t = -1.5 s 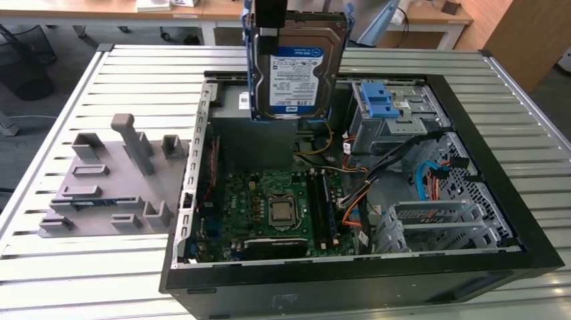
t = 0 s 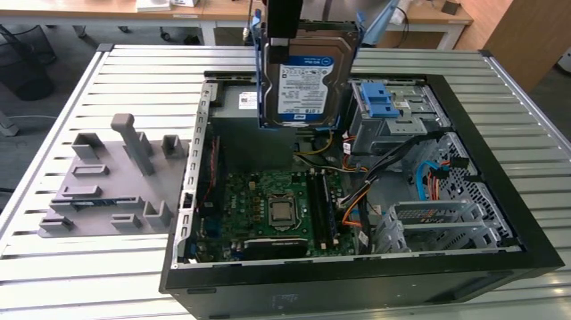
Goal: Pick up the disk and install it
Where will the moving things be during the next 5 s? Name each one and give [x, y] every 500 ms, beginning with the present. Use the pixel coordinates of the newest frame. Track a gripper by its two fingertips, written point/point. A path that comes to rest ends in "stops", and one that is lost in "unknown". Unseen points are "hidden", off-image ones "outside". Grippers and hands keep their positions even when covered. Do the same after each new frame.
hard disk in blue caddy: [306, 76] [311, 77] [316, 78] [321, 79] [324, 80] [324, 83] [325, 86] [326, 91] [327, 97] [329, 103] [330, 104]
gripper: [276, 48]/[277, 62] [290, 49]/[291, 63] [294, 50]/[296, 64] [294, 50]/[296, 64] [295, 50]/[296, 64] [295, 53]/[297, 67] [296, 57]/[298, 72] [297, 61]/[298, 76] [298, 67]/[299, 83] [299, 72]/[300, 89] [299, 73]/[301, 90]

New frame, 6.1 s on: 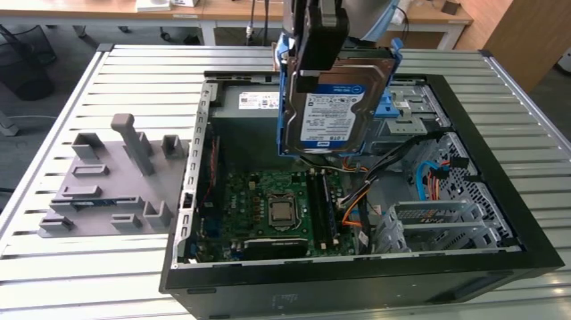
hard disk in blue caddy: [333, 104] [339, 104] [345, 106] [347, 112] [350, 117] [355, 122] [365, 123] [370, 128] [374, 134] [378, 139] [384, 143]
gripper: [302, 73]/[304, 90] [312, 73]/[315, 90] [314, 74]/[316, 91] [315, 80]/[318, 98] [317, 88]/[320, 107] [323, 91]/[326, 110] [334, 92]/[339, 110] [337, 97]/[342, 116] [340, 105]/[345, 125] [343, 110]/[348, 131] [352, 111]/[358, 132]

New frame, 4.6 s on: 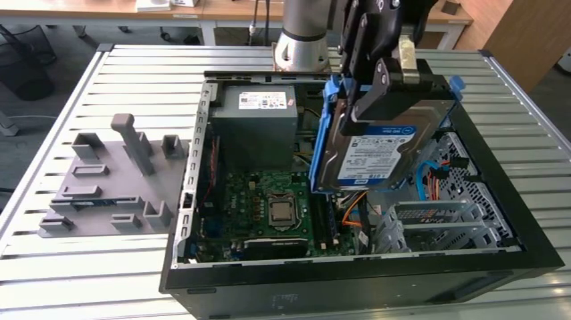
hard disk in blue caddy: [379, 140] [385, 143] [391, 147] [397, 150] [403, 152] [408, 155] [414, 156] [420, 158] [426, 159] [431, 161] [436, 162]
gripper: [345, 110]/[350, 131] [353, 112]/[359, 133] [356, 117]/[362, 139] [361, 121]/[367, 143] [369, 122]/[376, 145] [375, 125]/[383, 147] [379, 127]/[386, 150] [387, 129]/[395, 151] [393, 130]/[401, 153] [395, 133]/[404, 156] [401, 134]/[410, 157]

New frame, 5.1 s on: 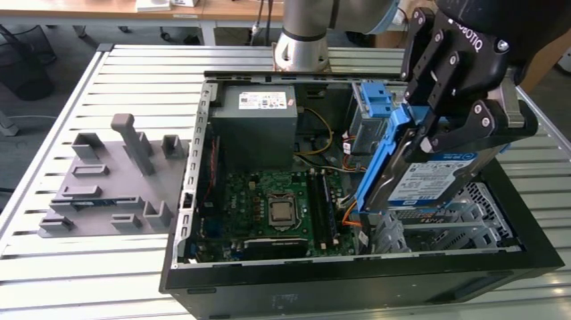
hard disk in blue caddy: [437, 163] [441, 163] [445, 163] [451, 164] [456, 165] [461, 166] [467, 168] [472, 169] [478, 170] stops
gripper: [403, 134]/[411, 157] [408, 134]/[417, 157] [408, 134]/[417, 157] [416, 134]/[425, 157] [422, 135]/[432, 157] [426, 137]/[436, 159] [433, 138]/[444, 161] [440, 141]/[452, 164] [448, 142]/[459, 165] [452, 143]/[464, 165] [453, 143]/[465, 165]

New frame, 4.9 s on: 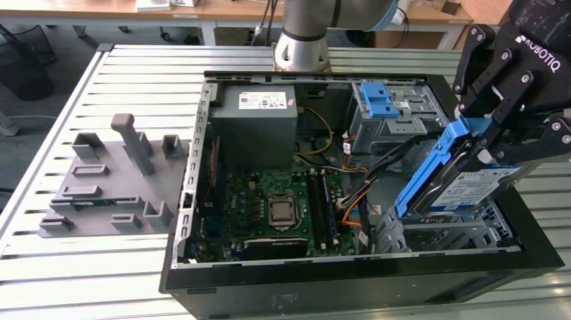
hard disk in blue caddy: [482, 171] [482, 172] [482, 173] [481, 174] [480, 175] [479, 176] [478, 178] [477, 179] [476, 181] [474, 183] [472, 185]
gripper: [453, 143]/[465, 165] [455, 143]/[467, 166] [455, 145]/[467, 167] [454, 147]/[466, 169] [453, 148]/[464, 170] [452, 149]/[464, 171] [451, 150]/[463, 172] [450, 152]/[461, 174] [449, 154]/[460, 176] [447, 156]/[458, 178] [446, 158]/[456, 180]

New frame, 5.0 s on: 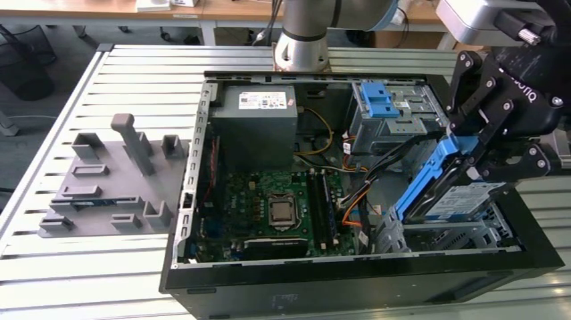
hard disk in blue caddy: [472, 185] [470, 187] [468, 189] [466, 191] [464, 193] [462, 196] [461, 198] [459, 200] [458, 202] [456, 204] [454, 207]
gripper: [446, 158]/[456, 180] [444, 160]/[455, 182] [443, 162]/[453, 184] [441, 164]/[451, 186] [440, 166]/[450, 188] [438, 168]/[448, 190] [437, 170]/[446, 192] [435, 172]/[445, 193] [434, 174]/[443, 195] [432, 177]/[441, 198] [430, 179]/[439, 200]

